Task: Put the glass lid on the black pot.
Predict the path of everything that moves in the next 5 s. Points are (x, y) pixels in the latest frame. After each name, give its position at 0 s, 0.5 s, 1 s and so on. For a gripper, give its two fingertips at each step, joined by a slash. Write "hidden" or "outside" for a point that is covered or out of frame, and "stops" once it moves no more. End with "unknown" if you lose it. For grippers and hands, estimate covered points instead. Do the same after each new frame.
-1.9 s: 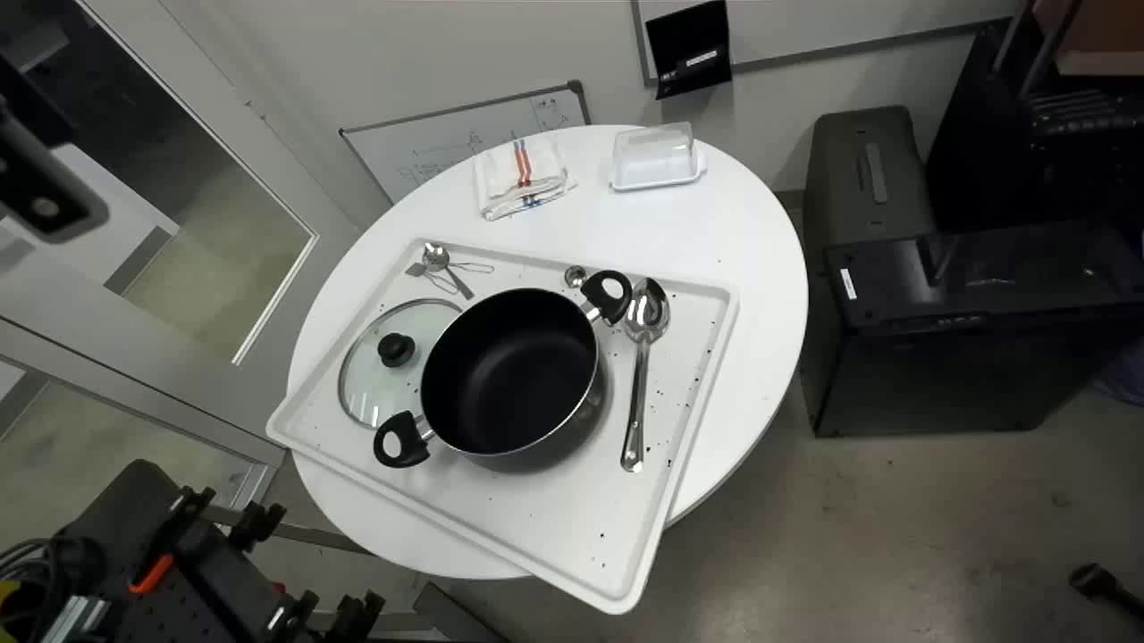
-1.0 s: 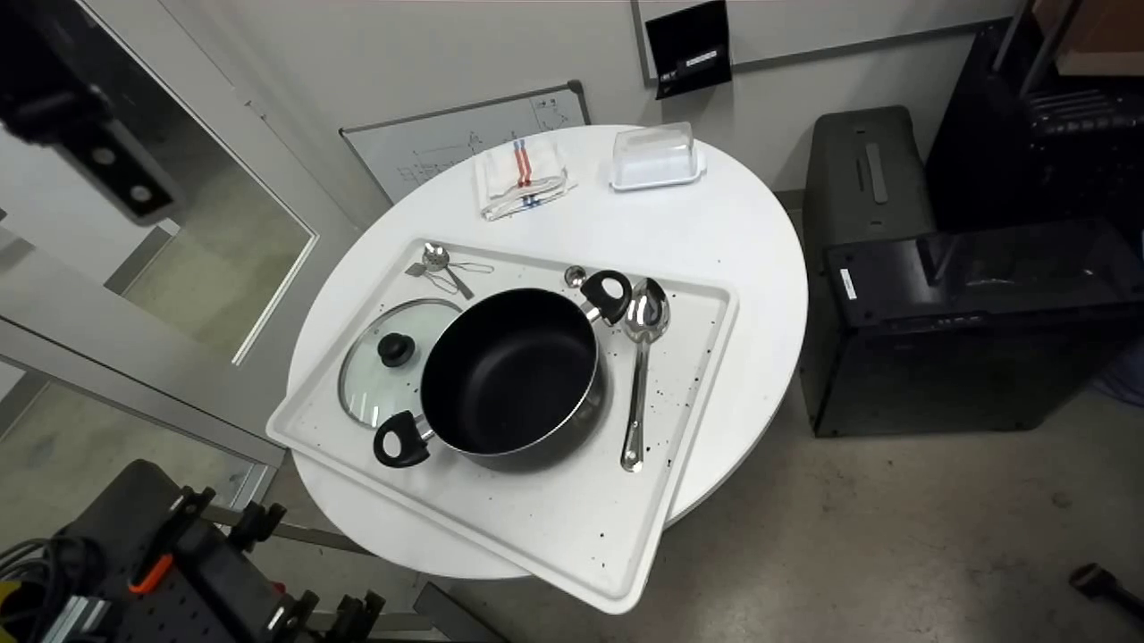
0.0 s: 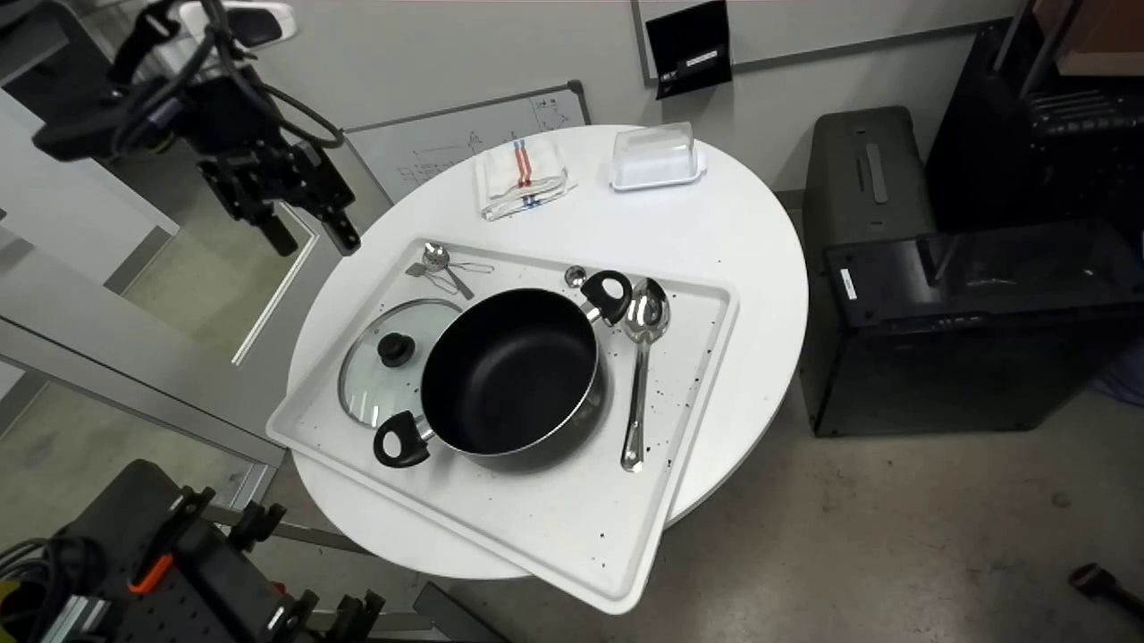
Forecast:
glass lid with black knob: (408, 364) (408, 364) (408, 364) (408, 364) (408, 364) (408, 364) (406, 364) (406, 364) (403, 357) (387, 336) (363, 321)
gripper: (357, 254)/(299, 256) (383, 289)/(329, 303) (390, 308)/(341, 325) (400, 328)/(352, 345) (405, 341)/(358, 357) (410, 341)/(364, 356) (411, 344)/(373, 356) (407, 348)/(382, 356) (405, 340)/(381, 348) (390, 316)/(364, 326) (363, 298)/(336, 311)

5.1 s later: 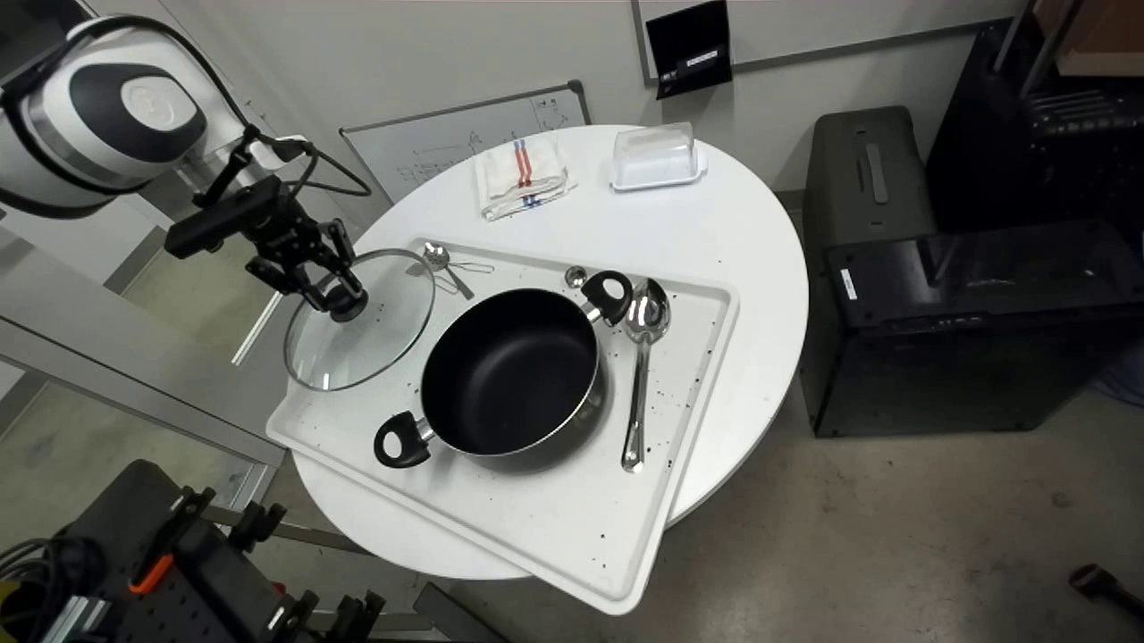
glass lid with black knob: (359, 320) (360, 316) (404, 321) (454, 331) (485, 344) (497, 354) (503, 359) (506, 363) stops
gripper: (360, 296)/(333, 309) (358, 291)/(329, 304) (404, 296)/(374, 306) (455, 308)/(423, 315) (488, 318)/(455, 322) (497, 339)/(464, 340) (505, 346)/(474, 346) (507, 347)/(476, 347) stops

